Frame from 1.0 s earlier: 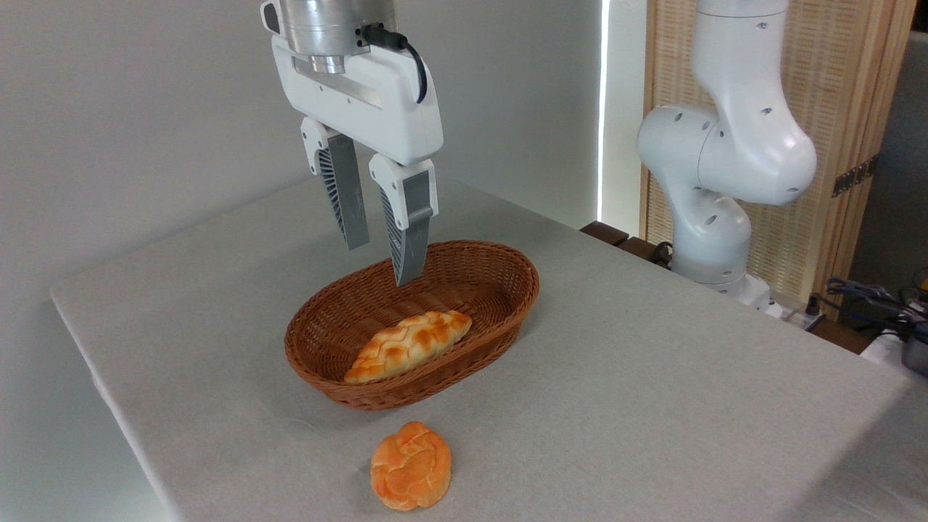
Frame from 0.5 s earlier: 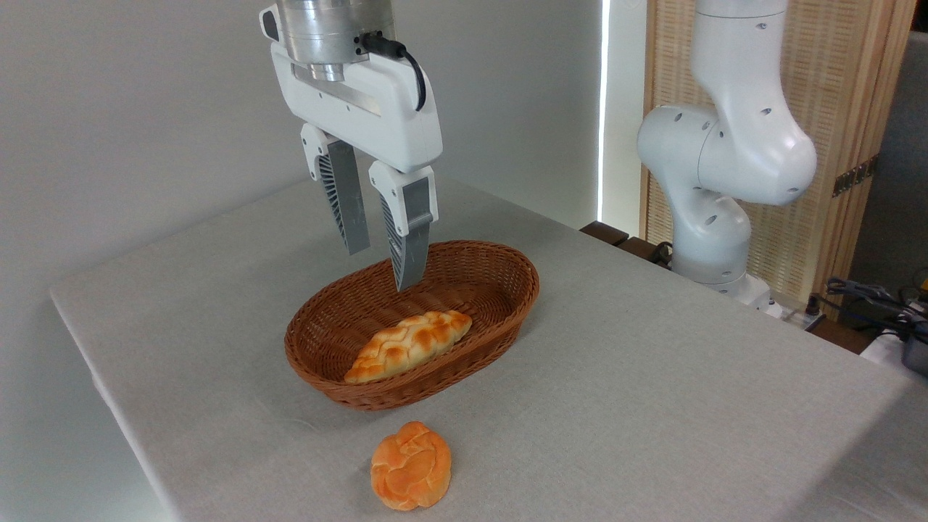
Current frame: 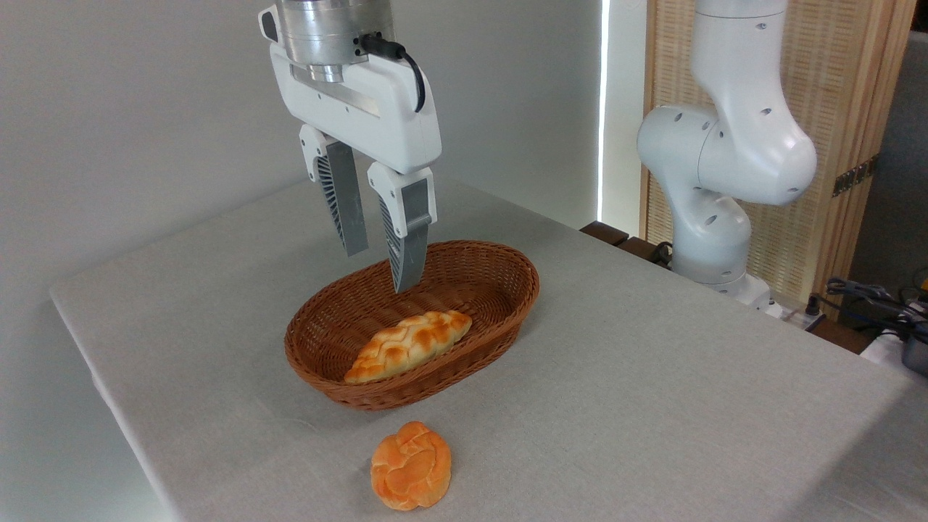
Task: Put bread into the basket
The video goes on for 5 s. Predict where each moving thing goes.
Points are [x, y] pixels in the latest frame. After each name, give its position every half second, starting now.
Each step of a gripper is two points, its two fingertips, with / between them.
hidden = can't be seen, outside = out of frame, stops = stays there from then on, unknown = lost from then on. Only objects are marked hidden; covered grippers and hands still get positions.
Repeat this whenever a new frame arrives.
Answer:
round orange bread roll: [410, 465] [410, 465] [410, 465] [410, 465] [410, 465] [410, 465] [410, 465] [406, 461] [400, 461] [394, 461] [419, 368]
white gripper with gray fingers: [357, 254]/[406, 290] [376, 297]/[436, 335] [367, 367]/[426, 409] [363, 407]/[418, 453] [371, 428]/[427, 473] [378, 439]/[433, 484] [383, 443]/[438, 489] [384, 446]/[434, 490] [382, 448]/[422, 482] [379, 450]/[409, 473] [405, 359]/[430, 375]

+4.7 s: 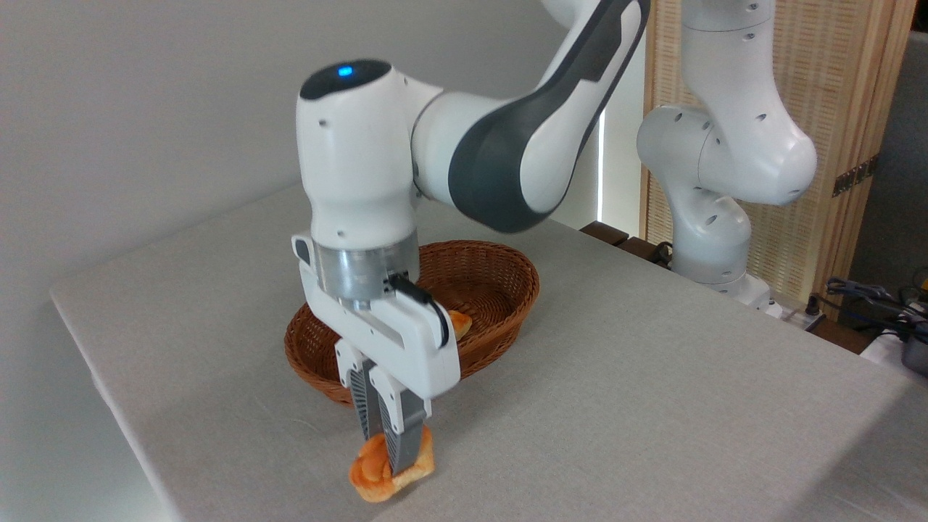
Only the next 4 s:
round orange bread roll: [392, 461] [437, 306] [471, 254] [472, 273] [468, 285] stops
white gripper with gray fingers: [378, 451]/[405, 470] [423, 298]/[447, 311] [460, 249]/[476, 261] [465, 271]/[478, 284] [454, 272]/[472, 291] [409, 246]/[438, 275] [348, 232]/[390, 268] [344, 232]/[396, 266] [352, 242]/[407, 278]

